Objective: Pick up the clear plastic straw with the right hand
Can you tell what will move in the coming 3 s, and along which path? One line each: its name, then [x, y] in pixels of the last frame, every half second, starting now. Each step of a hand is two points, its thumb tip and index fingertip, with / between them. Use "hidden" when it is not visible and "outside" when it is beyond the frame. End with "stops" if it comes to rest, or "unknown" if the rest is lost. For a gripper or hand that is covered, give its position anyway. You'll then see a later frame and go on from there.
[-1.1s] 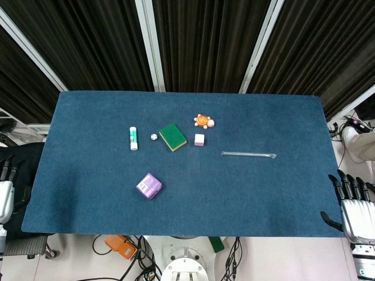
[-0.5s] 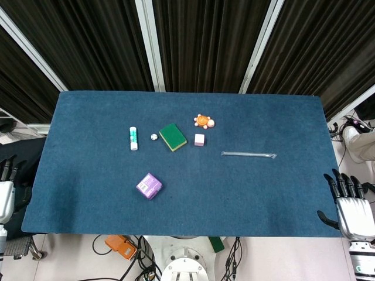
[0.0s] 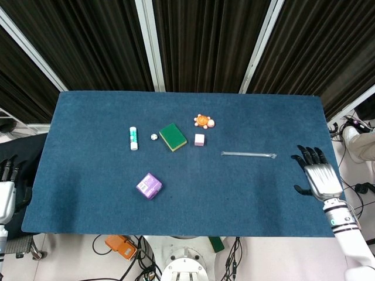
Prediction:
clear plastic straw: [249, 155] [249, 155] [249, 155] [249, 153] [246, 149] [230, 138] [199, 129]
right hand: [295, 186]/[292, 156] [271, 163]/[267, 145] [261, 162]/[260, 149] [258, 159]/[258, 150] [254, 152]/[253, 146] [239, 140]/[238, 135] [210, 130]/[208, 124]

